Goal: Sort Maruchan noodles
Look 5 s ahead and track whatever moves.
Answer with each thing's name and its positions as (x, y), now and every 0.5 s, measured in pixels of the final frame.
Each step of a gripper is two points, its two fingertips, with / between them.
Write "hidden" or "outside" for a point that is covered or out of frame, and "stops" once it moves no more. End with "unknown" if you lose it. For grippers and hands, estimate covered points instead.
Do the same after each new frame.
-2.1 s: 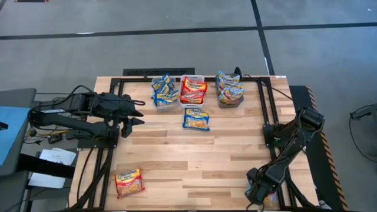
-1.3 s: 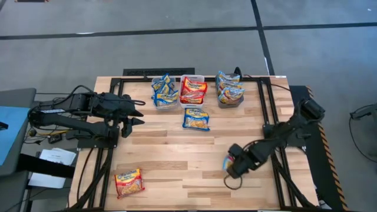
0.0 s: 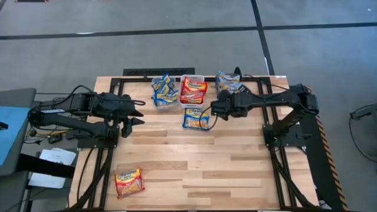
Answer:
robot's right gripper: (232, 95)/(232, 95) (234, 91)/(234, 91) (232, 93)/(232, 93) (234, 92)/(234, 92) (232, 93)/(233, 92) (231, 97)/(236, 93) (231, 94)/(236, 89) (225, 104)/(230, 100) (229, 103)/(234, 99) (232, 100)/(237, 97) (229, 104)/(235, 101)

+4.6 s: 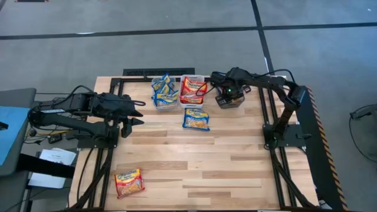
robot's left gripper: (143, 116)/(144, 122) (143, 116)/(144, 122) (143, 116)/(144, 122) (143, 116)/(143, 122) (143, 116)/(143, 122) (142, 116)/(143, 122) (143, 116)/(143, 122) (142, 116)/(143, 122) (141, 118)/(141, 124) (143, 129)/(144, 134) (147, 138)/(147, 143)
robot's right gripper: (231, 101)/(236, 98) (228, 103)/(233, 99) (223, 99)/(229, 96) (223, 103)/(228, 100) (222, 98)/(226, 96) (230, 91)/(233, 88) (229, 96)/(232, 94) (229, 95)/(233, 93) (223, 107)/(227, 104) (221, 127)/(224, 124) (219, 144)/(222, 141)

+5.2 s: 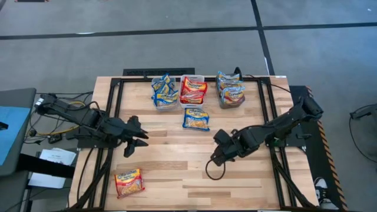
dark blue noodle packet: (196, 120) (196, 120) (196, 120) (196, 120) (196, 120) (196, 120) (195, 120) (192, 120) (189, 126) (186, 132) (175, 135)
robot's left gripper: (149, 139)/(148, 145) (153, 138)/(152, 145) (153, 139)/(152, 145) (154, 135)/(153, 141) (154, 134)/(154, 140) (154, 134)/(154, 140) (154, 133)/(153, 139) (154, 133)/(154, 139) (152, 133)/(153, 139) (153, 127)/(154, 133) (154, 121)/(156, 126)
robot's right gripper: (216, 149)/(219, 146) (203, 141)/(206, 138) (195, 128)/(200, 122) (196, 117)/(201, 112) (196, 115)/(202, 110) (197, 113)/(202, 107) (195, 121)/(200, 115) (194, 125)/(199, 120) (194, 127)/(194, 127) (187, 135)/(187, 135) (177, 136)/(177, 136)

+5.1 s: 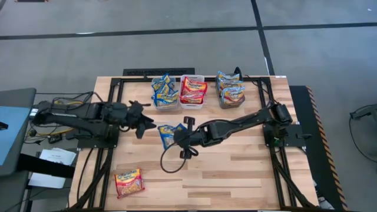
dark blue noodle packet: (173, 135) (169, 135) (168, 135) (168, 135) (168, 135) (168, 135) (166, 129) (165, 112) (166, 97) stops
robot's left gripper: (154, 121)/(156, 125) (156, 117)/(157, 122) (163, 122)/(163, 128) (166, 129)/(166, 134) (167, 131)/(167, 135) (167, 133)/(167, 134) (164, 130)/(164, 132) (158, 107)/(158, 109) (157, 94)/(157, 96) (159, 96)/(159, 98) (161, 100)/(160, 101)
robot's right gripper: (176, 136)/(176, 136) (174, 136)/(174, 135) (174, 136)/(174, 136) (173, 136)/(173, 136) (172, 135)/(172, 135) (172, 136)/(172, 134) (174, 132)/(174, 125) (180, 129)/(181, 122) (182, 129)/(183, 122) stops

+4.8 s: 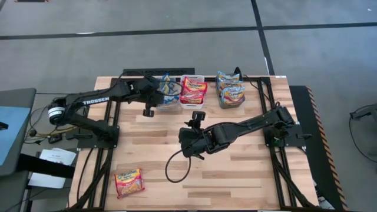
robot's left gripper: (160, 98)/(160, 100) (158, 99)/(158, 101) (157, 98)/(157, 100) (157, 94)/(157, 100) (159, 91)/(160, 97) (160, 93)/(161, 99) (159, 91)/(159, 97) (157, 88)/(158, 94) (155, 84)/(157, 90) (156, 88)/(157, 94) (161, 84)/(163, 91)

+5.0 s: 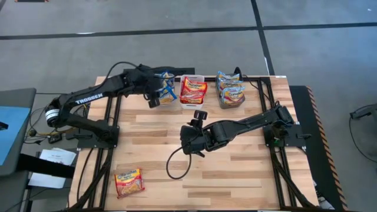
robot's left gripper: (161, 84)/(163, 91) (171, 88)/(172, 94) (172, 92)/(173, 98) (170, 92)/(171, 97) (170, 93)/(170, 99) (169, 96)/(170, 101) (169, 96)/(170, 101) (163, 100)/(164, 106) (152, 110)/(153, 116) (142, 129)/(143, 135) (131, 147)/(132, 154)
robot's right gripper: (186, 130)/(188, 123) (191, 121)/(193, 114) (197, 116)/(199, 110) (198, 117)/(200, 110) (199, 117)/(201, 110) (199, 117)/(202, 110) (199, 117)/(202, 110) (204, 116)/(206, 110) (209, 121)/(211, 115) (209, 132)/(211, 125) (208, 136)/(210, 129)

